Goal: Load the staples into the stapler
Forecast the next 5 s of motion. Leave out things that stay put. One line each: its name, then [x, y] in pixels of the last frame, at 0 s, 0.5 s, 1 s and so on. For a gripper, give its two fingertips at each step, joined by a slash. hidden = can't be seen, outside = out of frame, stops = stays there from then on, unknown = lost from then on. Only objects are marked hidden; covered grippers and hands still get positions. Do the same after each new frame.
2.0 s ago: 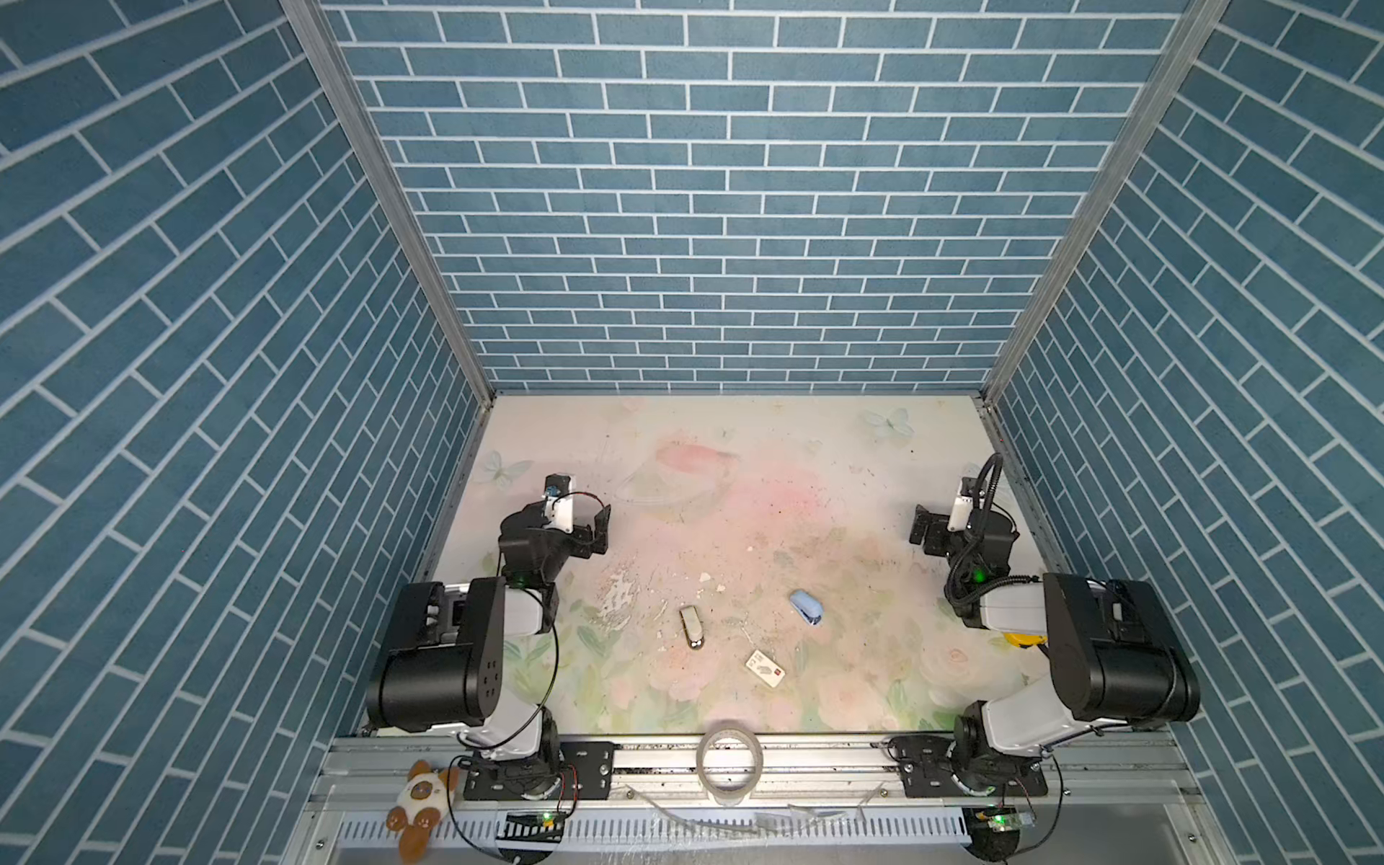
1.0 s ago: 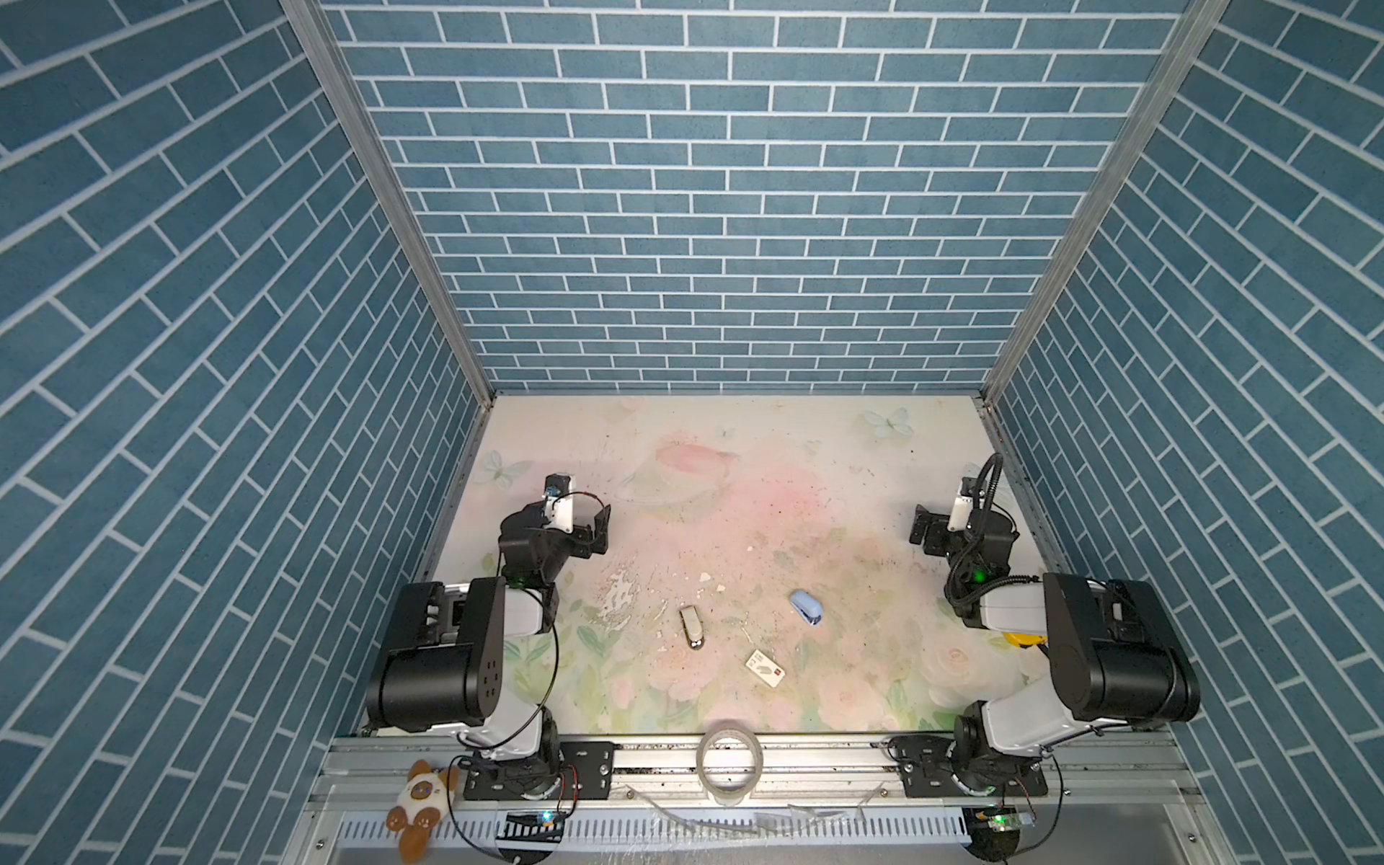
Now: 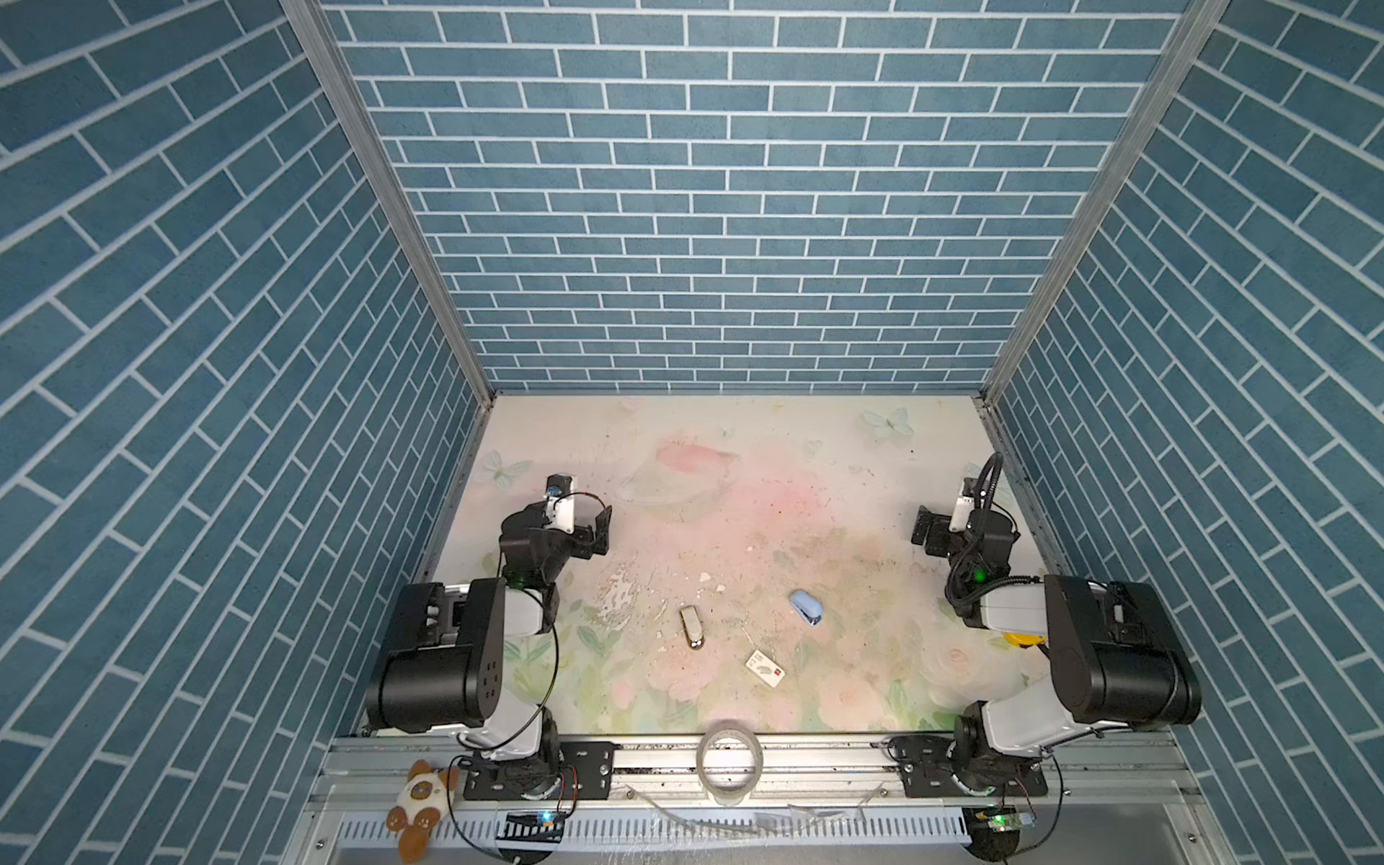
robot's left gripper: [560, 500]/[610, 509] [552, 470]/[603, 479] [552, 474]/[604, 490] [651, 495]/[683, 542] [731, 567]/[737, 625] [760, 621]/[752, 677] [772, 642]/[763, 687] [780, 651]/[768, 695] [776, 653]/[765, 692] [781, 655]/[775, 681] [785, 648]/[779, 685]
robot's right gripper: [922, 508]/[974, 515] [946, 481]/[1001, 499] [918, 527]/[964, 547] [871, 568]/[902, 586] [836, 609]/[857, 631] [845, 609]/[865, 631] [859, 598]/[877, 623] [863, 593]/[880, 617] [862, 595]/[878, 619] [858, 599]/[874, 622] [854, 604]/[869, 626]

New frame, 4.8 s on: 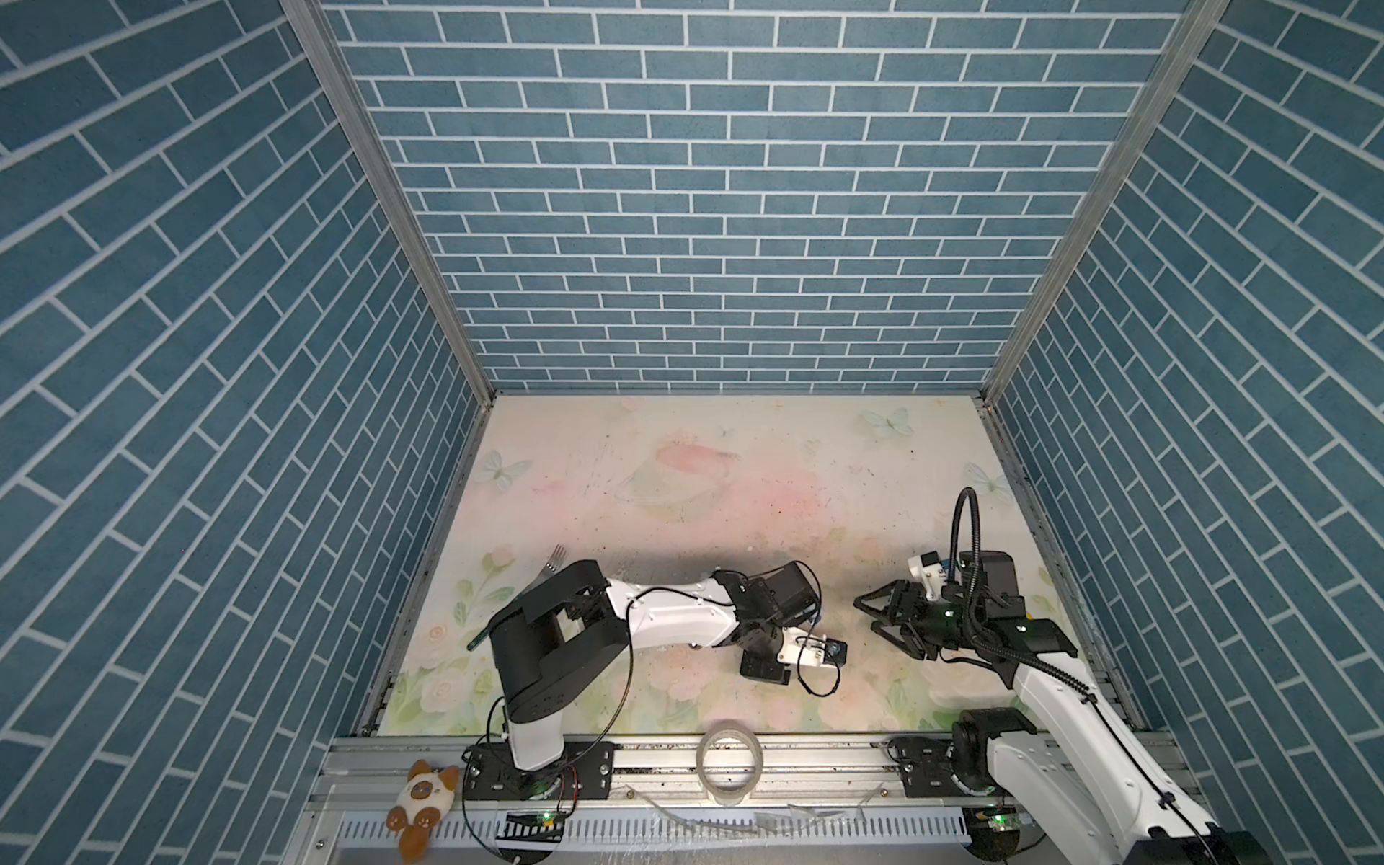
robot's right gripper: [856, 602]/[871, 624] [850, 621]/[863, 642] [832, 644]/[844, 663] [819, 649]/[831, 666] [806, 648]/[819, 663] [798, 648]/[811, 663] [795, 645]/[808, 660] stops

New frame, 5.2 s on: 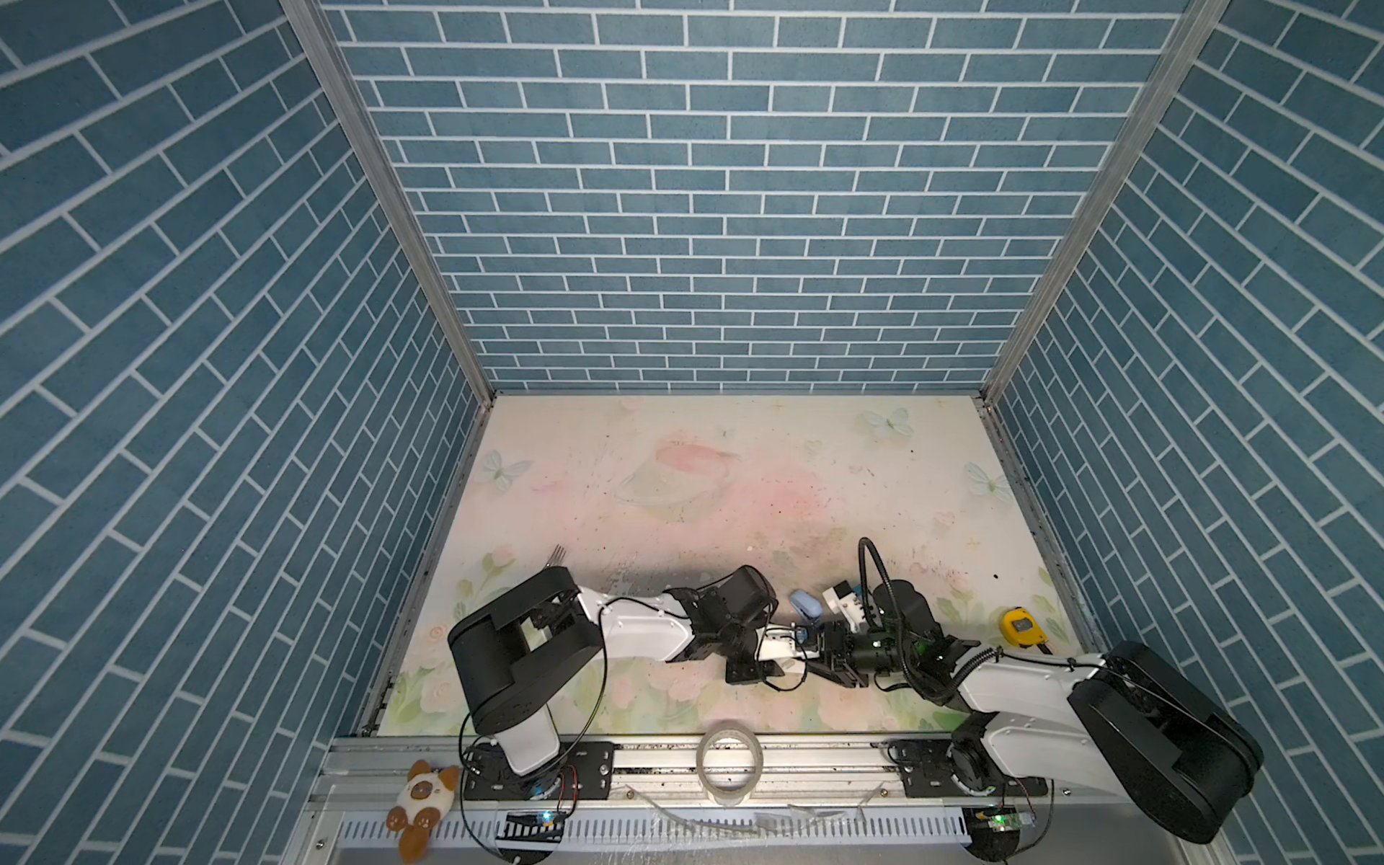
robot's right gripper: [787, 652]/[799, 664] [787, 652]/[800, 663] [794, 655]/[805, 666] [796, 659]/[805, 666] [797, 661]/[804, 667] [798, 660]/[804, 665] [799, 661]/[803, 664] [801, 664]/[803, 665] [803, 665]/[804, 665] [807, 665]/[808, 665] [816, 665]/[816, 665]

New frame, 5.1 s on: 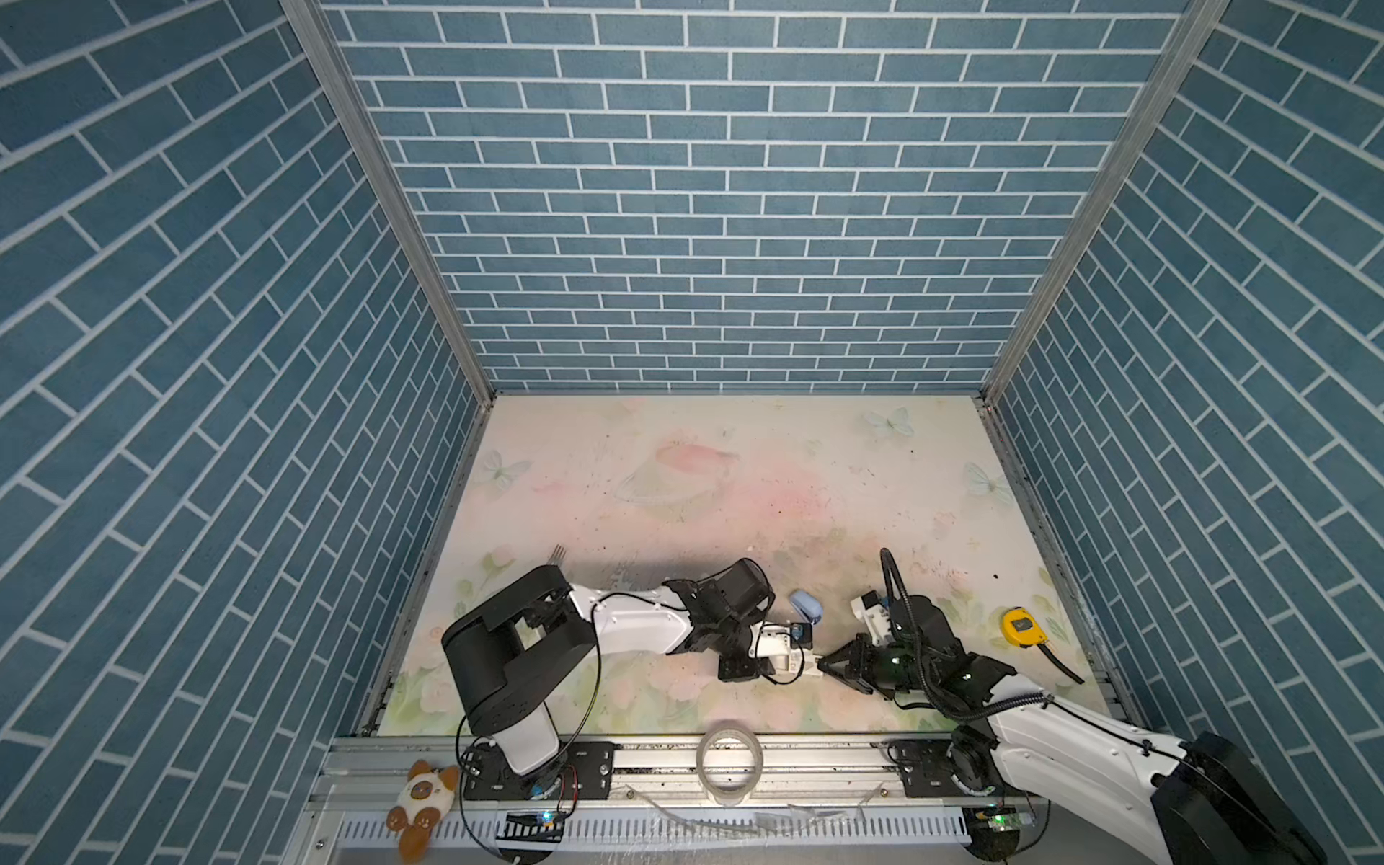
robot's left gripper: [770, 656]/[770, 673] [770, 656]/[770, 673] [770, 655]/[770, 673] [770, 655]/[770, 676] [771, 650]/[770, 682] [759, 647]/[757, 686] [773, 618]/[771, 664] [786, 567]/[783, 610] [761, 530]/[765, 574] [726, 531]/[738, 575] [716, 524]/[732, 561]
robot's right gripper: [819, 665]/[819, 665] [836, 664]/[836, 664] [840, 666]/[844, 670] [841, 661]/[848, 666] [843, 654]/[853, 660] [848, 642]/[861, 649] [856, 621]/[873, 629] [855, 621]/[869, 630] [851, 625]/[864, 630] [839, 629]/[855, 631] [810, 647]/[829, 643]

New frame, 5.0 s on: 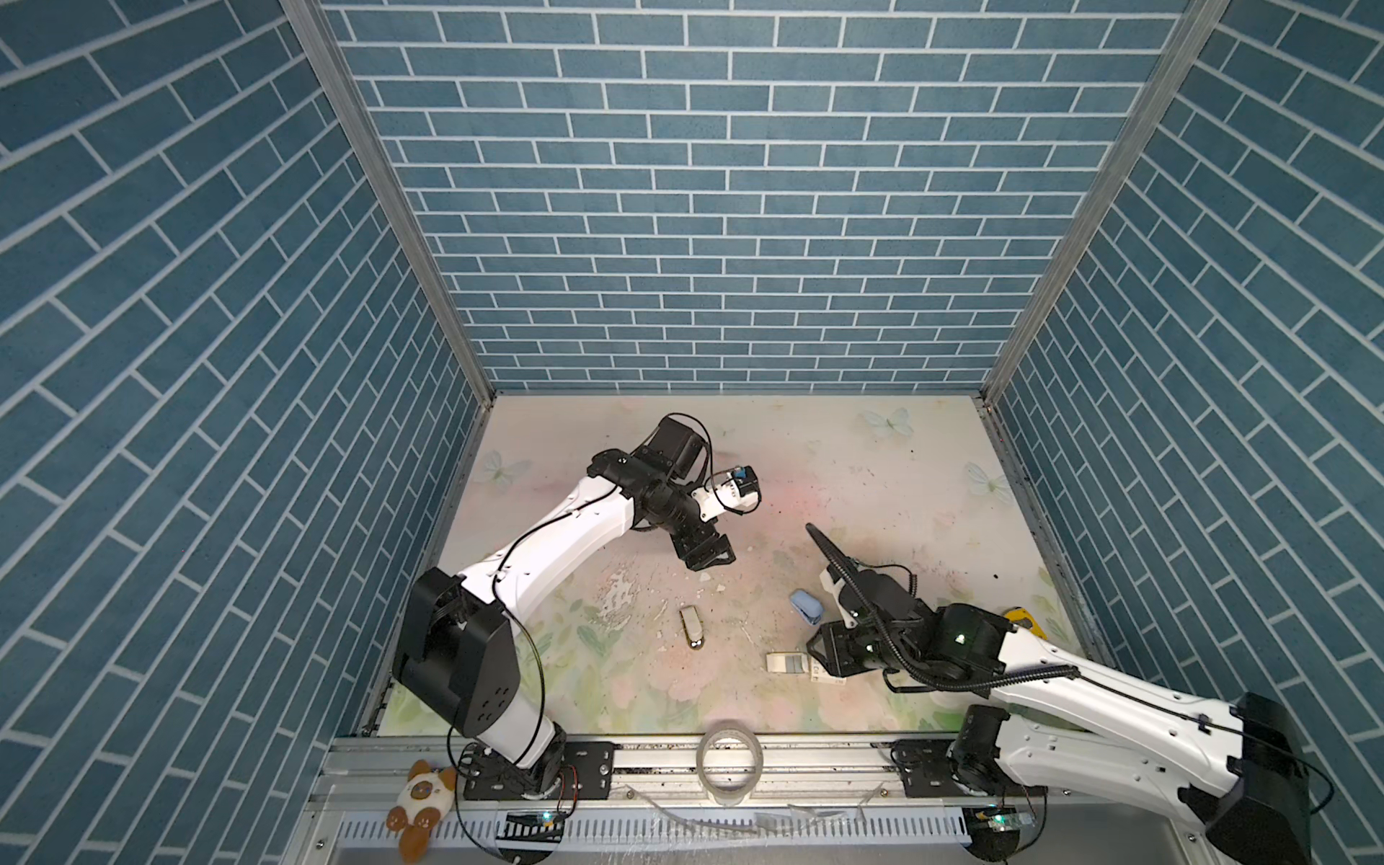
robot's left gripper: [716, 524]/[732, 561] [693, 506]/[716, 537] [695, 515]/[718, 546] [700, 514]/[721, 545] [702, 518]/[722, 550] [705, 520]/[725, 552] [727, 519]/[738, 555] [798, 572]/[792, 608] [814, 596]/[806, 627] [812, 604]/[808, 620] [799, 600]/[796, 614]
robot's right gripper: [809, 647]/[829, 643] [781, 660]/[801, 656] [780, 661]/[796, 659] [773, 660]/[790, 658] [776, 665]/[793, 662] [779, 668]/[796, 665] [798, 630]/[814, 630] [892, 629]/[903, 634] [895, 636]/[907, 642] [894, 635]/[906, 641] [857, 631]/[869, 637]

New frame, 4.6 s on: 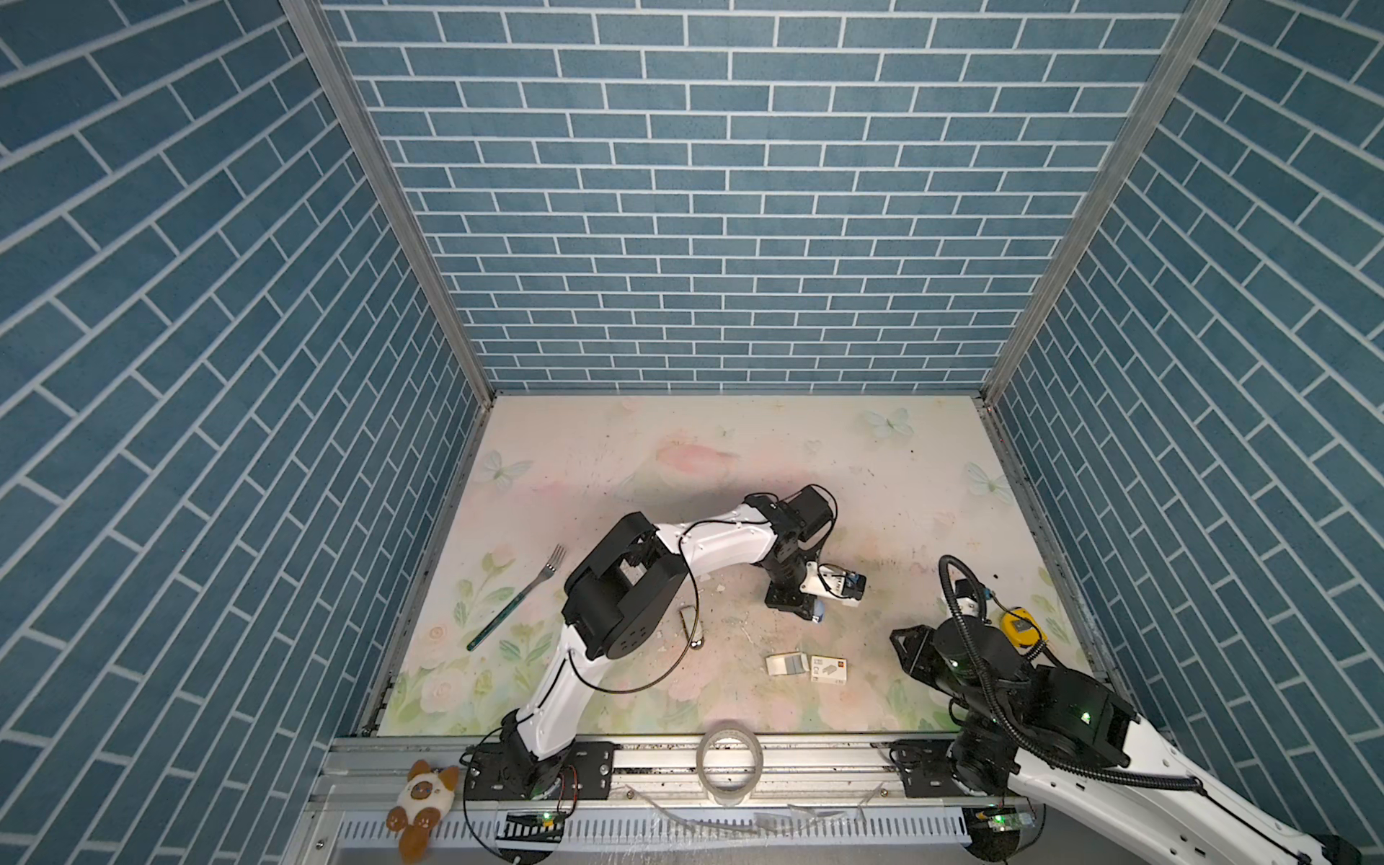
blue mini stapler: [809, 608] [797, 597] [785, 586] [786, 586] [787, 586] [789, 584] [793, 580] [787, 562] [783, 545] [793, 547] [798, 554]
robot's left gripper: [812, 604]/[808, 618] [792, 589]/[790, 603] [784, 586]/[783, 601] [785, 586]/[784, 600] [785, 588]/[784, 603] [788, 584]/[788, 598] [798, 570]/[800, 584] [807, 559]/[808, 573] [796, 538]/[797, 548] [808, 542]/[808, 549] [813, 547]/[812, 552]
robot's right gripper: [893, 635]/[904, 641] [847, 623]/[858, 629] [793, 596]/[802, 602] [796, 589]/[802, 594] [799, 595]/[805, 600] [797, 595]/[803, 599] [792, 596]/[797, 600] [789, 597]/[797, 602] [807, 587]/[825, 586] [781, 580]/[797, 577] [775, 573]/[786, 570]

